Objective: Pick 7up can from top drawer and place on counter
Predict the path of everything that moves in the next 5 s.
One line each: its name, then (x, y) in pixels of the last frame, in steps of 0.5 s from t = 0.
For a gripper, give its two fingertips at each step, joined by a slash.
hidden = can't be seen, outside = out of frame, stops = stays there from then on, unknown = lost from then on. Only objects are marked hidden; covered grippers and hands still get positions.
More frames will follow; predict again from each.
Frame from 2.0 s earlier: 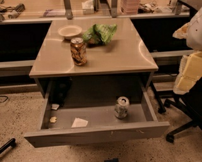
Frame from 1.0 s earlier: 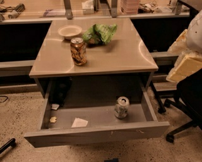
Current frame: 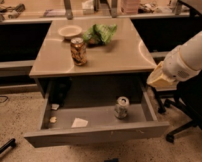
gripper with yellow fingers: (147, 84)/(148, 80) (141, 94)/(141, 90) (140, 97)/(141, 94) (136, 101)/(137, 98) (134, 106)/(135, 97) (133, 110)/(134, 93) (130, 111)/(133, 90) (125, 112)/(127, 90) (121, 115)/(123, 92) (119, 116)/(119, 96) (119, 114)/(119, 100)

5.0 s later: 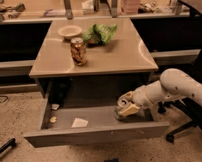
silver-green 7up can: (122, 109) (120, 106) (118, 98) (118, 79) (120, 52) (119, 51) (119, 48) (120, 46) (120, 48) (120, 50) (120, 50)
gripper with yellow fingers: (119, 114)/(119, 100) (117, 110)/(117, 96) (114, 102)/(114, 88) (114, 82)/(114, 68) (114, 56)/(115, 40) (114, 54)/(115, 40) (114, 50)/(115, 37) (114, 48)/(116, 36) (114, 49)/(116, 38) (114, 51)/(116, 40) (114, 52)/(116, 41)

